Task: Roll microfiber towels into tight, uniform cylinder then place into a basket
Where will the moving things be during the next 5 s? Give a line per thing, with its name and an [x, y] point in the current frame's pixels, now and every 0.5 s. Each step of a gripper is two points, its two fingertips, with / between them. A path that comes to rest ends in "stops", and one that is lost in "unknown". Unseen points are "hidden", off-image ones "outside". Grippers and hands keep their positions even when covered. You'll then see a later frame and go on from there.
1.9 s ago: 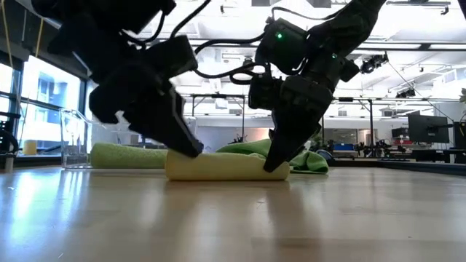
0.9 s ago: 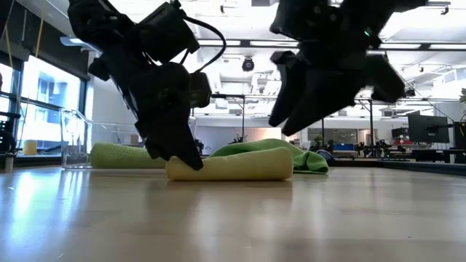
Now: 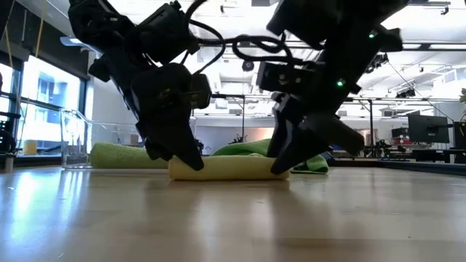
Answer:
robot's left gripper: [194, 172]/[197, 165] [207, 129]/[202, 126] [205, 147]/[203, 155] [199, 172]/[201, 170] [203, 170]/[207, 161] [206, 158]/[207, 150] [215, 128]/[209, 131] [208, 155]/[207, 161] [204, 164]/[205, 162] [203, 164]/[204, 162] [207, 162]/[208, 160]
robot's right gripper: [272, 171]/[267, 161] [273, 192]/[272, 190] [270, 188]/[270, 189] [280, 153]/[276, 158] [272, 155]/[263, 145] [272, 188]/[266, 178] [269, 187]/[268, 187] [267, 178]/[266, 181] [292, 151]/[284, 153] [271, 146]/[265, 138] [259, 147]/[254, 138]

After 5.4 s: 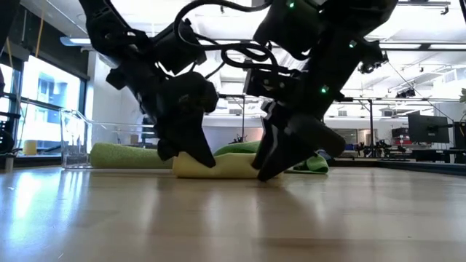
yellow microfiber towel: [227, 166] [223, 166] [219, 166] [219, 164] [222, 148] [214, 95] [169, 81] [147, 115] [145, 143] [143, 152] [143, 155]
robot's left gripper: [211, 160]/[213, 156] [216, 131]/[213, 130] [223, 150]/[223, 155] [220, 168]/[222, 168] [225, 159]/[225, 159] [224, 71]/[224, 71] [168, 55]/[168, 55] [154, 107]/[154, 107] [149, 134]/[149, 134] [147, 137]/[147, 138] [141, 121]/[139, 117]
robot's right gripper: [260, 183]/[256, 172] [258, 187]/[256, 183] [248, 180]/[247, 180] [285, 146]/[280, 149] [322, 66]/[310, 77] [331, 31]/[318, 46] [322, 43]/[312, 54] [315, 51]/[307, 58] [316, 52]/[307, 59] [314, 53]/[307, 59] [317, 73]/[312, 77]

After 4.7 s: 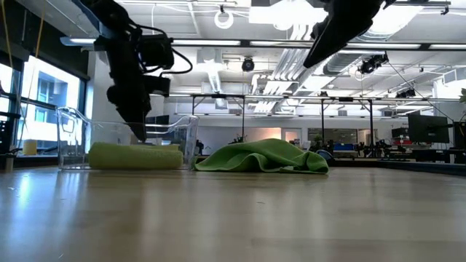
green microfiber towel: [262, 157] [262, 157] [262, 158] [263, 158] [259, 153] [278, 114] [272, 100] [261, 95] [257, 94] [242, 96] [159, 127]
robot's left gripper: [144, 132]/[143, 131] [150, 101]/[149, 96] [145, 24]/[144, 11] outside outside outside [240, 7]/[243, 3] [246, 18]/[255, 14] [252, 29]/[257, 26] outside outside
robot's right gripper: [311, 59]/[305, 65] [306, 87]/[303, 88] [302, 133]/[305, 131] [305, 163]/[311, 159] [291, 146]/[292, 146] [274, 32]/[274, 32] outside outside outside outside/[274, 10] outside

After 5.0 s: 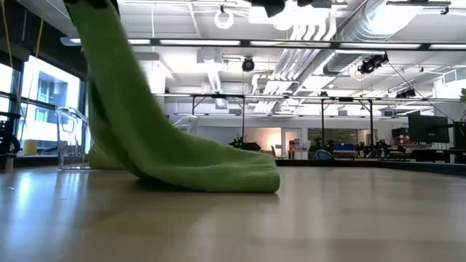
green microfiber towel: [159, 127] [210, 104] [208, 105] [206, 106] [205, 109] [204, 111] [202, 114] [210, 100] [213, 98] [244, 92] [266, 101]
robot's left gripper: outside outside outside outside [204, 10]/[204, 10] [207, 9]/[207, 9] [215, 0]/[215, 0] outside outside outside [170, 10]/[170, 6]
robot's right gripper: outside [287, 41]/[273, 53] [229, 133]/[231, 132] [233, 143]/[236, 137] [230, 119]/[239, 120] [243, 101]/[254, 104] [242, 123]/[253, 123] [250, 127]/[261, 125] [257, 129]/[258, 129] [278, 18]/[278, 19] [344, 13]/[344, 13]

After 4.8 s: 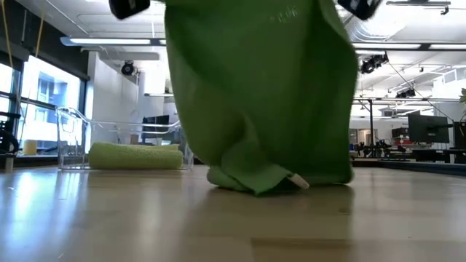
green microfiber towel: [262, 89] [273, 120] [281, 146] [278, 145] [275, 144] [275, 142] [272, 128] [258, 101] [246, 87] [236, 84] [226, 88]
robot's left gripper: outside [171, 63]/[171, 59] [225, 61]/[221, 58] [232, 96]/[228, 96] [188, 133]/[183, 140] [167, 142]/[164, 146] [181, 104]/[181, 104] [185, 1]/[185, 1] outside outside outside
robot's right gripper: outside [344, 95]/[344, 95] [326, 123]/[326, 123] [318, 121]/[318, 121] [316, 108]/[316, 108] [314, 104]/[314, 104] [311, 63]/[311, 63] [326, 47]/[326, 47] [306, 11]/[306, 11] outside [301, 5]/[301, 5]

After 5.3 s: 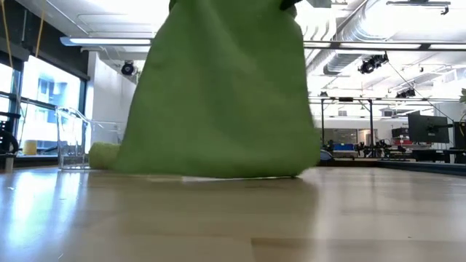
green microfiber towel: [221, 92] [217, 81] [241, 92] [239, 138] [251, 155] [257, 162] [260, 169] [263, 174] stops
robot's left gripper: outside outside outside [133, 20]/[133, 20] [159, 76]/[159, 76] [149, 76]/[149, 76] [167, 98]/[167, 98] [161, 148]/[161, 148] [165, 145]/[165, 145] [174, 141]/[174, 141] [177, 141]/[177, 141]
robot's right gripper: [281, 8]/[281, 8] outside outside [440, 118]/[440, 118] [369, 128]/[369, 128] [364, 107]/[364, 107] [347, 122]/[347, 122] [324, 153]/[324, 153] [316, 156]/[316, 156] [311, 156]/[311, 156] [308, 163]/[307, 163]

